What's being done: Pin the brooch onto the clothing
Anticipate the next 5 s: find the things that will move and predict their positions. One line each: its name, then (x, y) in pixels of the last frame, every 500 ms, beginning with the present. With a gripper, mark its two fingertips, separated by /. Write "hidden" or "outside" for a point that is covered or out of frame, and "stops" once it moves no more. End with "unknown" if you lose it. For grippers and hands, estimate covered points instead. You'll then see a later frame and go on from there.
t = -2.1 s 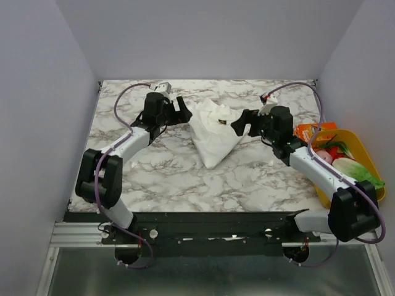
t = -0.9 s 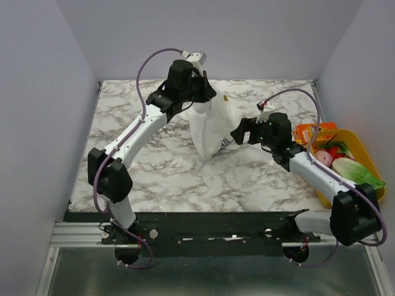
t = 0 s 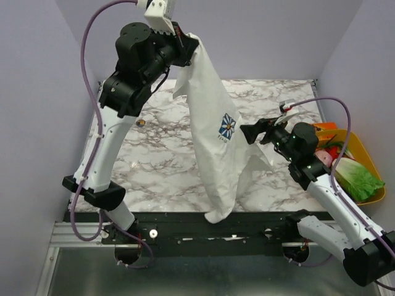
white T-shirt with daisy print: (220, 137) (204, 148) (201, 150) (201, 150) (201, 150) (199, 146) (198, 136) (202, 133) (205, 138) (207, 140) (204, 141)
robot's left gripper: (196, 40)/(196, 40) (172, 85)/(188, 79) (173, 122)/(190, 120) (156, 147)/(174, 143) (155, 147)/(173, 143) (154, 147)/(172, 142) (149, 128)/(167, 125) (189, 141)/(206, 145) (174, 155)/(191, 155) (181, 179)/(192, 176) (195, 179)/(195, 179)
robot's right gripper: (242, 125)/(260, 119) (237, 133)/(254, 129) (215, 159)/(230, 153) (193, 199)/(205, 192) (195, 214)/(207, 209) (190, 206)/(191, 206) (196, 109)/(196, 109) (216, 95)/(216, 95) (240, 106)/(240, 106) (243, 118)/(243, 118) (248, 119)/(248, 119)

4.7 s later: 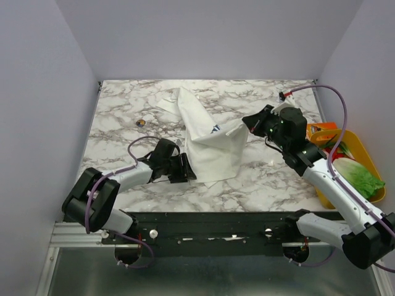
white T-shirt with daisy print: (207, 140) (202, 142) (197, 145) (197, 145) (197, 145) (202, 138) (207, 131) (202, 139) (205, 110) (211, 70) (209, 91)
robot's left gripper: (188, 180)/(197, 178) (189, 166)/(189, 166) (167, 155)/(167, 155) (166, 161)/(166, 161) (165, 159)/(165, 159) (163, 114)/(163, 114) (130, 65)/(130, 65) (152, 58)/(152, 58) (164, 19)/(164, 19) outside (164, 141)/(164, 141)
robot's right gripper: (245, 117)/(245, 117) (250, 125)/(250, 125) (240, 162)/(249, 164) (236, 171)/(248, 175) (240, 165)/(240, 165) (265, 118)/(265, 118) (311, 105)/(311, 105) (296, 91)/(296, 91) (270, 36)/(270, 36) outside (256, 141)/(256, 141)

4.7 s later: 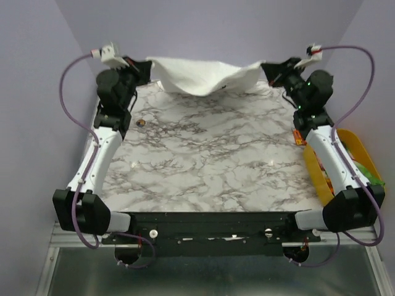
white T-shirt with daisy print: (207, 77) (210, 100) (212, 123) (214, 135) (215, 140) stops
robot's left gripper: (149, 59)/(149, 59) (164, 148)/(164, 148) (162, 172)/(162, 172) (166, 185)/(166, 185) (165, 194)/(166, 193) (155, 168)/(175, 162) (168, 120)/(187, 117) (176, 97)/(188, 96) (174, 109)/(184, 109) (175, 105)/(183, 105) (175, 106)/(179, 106)
robot's right gripper: (264, 63)/(264, 63) (259, 149)/(259, 149) (264, 172)/(264, 172) (271, 179)/(271, 179) (271, 184)/(276, 187) (263, 173)/(278, 181) (254, 161)/(269, 167) (246, 158)/(260, 162) (244, 158)/(258, 163) stops

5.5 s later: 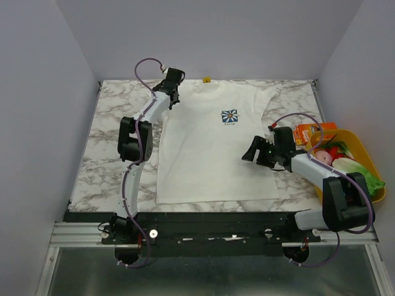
robot's left gripper: (167, 102)/(167, 102) (131, 116)/(135, 114) (122, 125)/(135, 118) (131, 137)/(140, 133) (137, 131)/(147, 127) (137, 125)/(148, 120) (137, 121)/(148, 116) (136, 125)/(147, 121) (133, 131)/(144, 127) (133, 133)/(144, 129) (133, 125)/(144, 122)

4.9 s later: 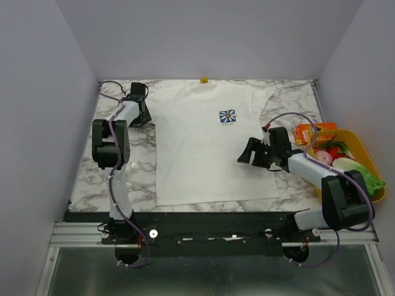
small round orange and blue brooch: hidden (140, 123) (140, 130) (144, 140) (147, 144) (147, 144) (148, 144) (149, 145) (149, 146) (148, 147) (149, 150)
robot's left gripper: (134, 126)/(144, 122) (134, 123)/(144, 120) (135, 127)/(143, 125) (140, 140)/(148, 137) (144, 138)/(151, 136) (142, 144)/(153, 141) (142, 144)/(153, 141) (144, 140)/(150, 139) (142, 135)/(151, 133) (142, 145)/(152, 142) (145, 144)/(150, 143)
robot's right gripper: (238, 160)/(252, 163) (238, 159)/(251, 163) (238, 159)/(252, 162) (239, 156)/(252, 159) (236, 153)/(249, 155) (231, 151)/(244, 151) (230, 152)/(243, 152) (229, 150)/(243, 150) (228, 150)/(241, 151) (226, 153)/(239, 153) (226, 153)/(239, 153)

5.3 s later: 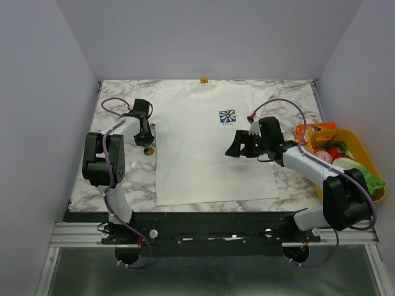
small round orange and blue brooch: (149, 151) (149, 151) (149, 151) (149, 151) (149, 151) (149, 142) (150, 128) hidden (202, 127) (207, 127) (211, 125)
robot's left gripper: (145, 145)/(149, 144) (140, 138)/(150, 136) (142, 150)/(154, 150) (143, 153)/(155, 153) (146, 153)/(154, 153) (146, 147)/(154, 147) (164, 121)/(172, 121) (196, 119)/(199, 121) (204, 132)/(202, 137) (211, 129)/(209, 129) (212, 129)/(209, 128)
robot's right gripper: (226, 153)/(239, 153) (219, 153)/(231, 152) (218, 155)/(230, 153) (218, 156)/(230, 154) (218, 156)/(230, 154) (218, 156)/(230, 154) (219, 145)/(231, 140) (219, 135)/(226, 119) (217, 135)/(214, 111) (212, 138)/(205, 118) (209, 131)/(205, 118)

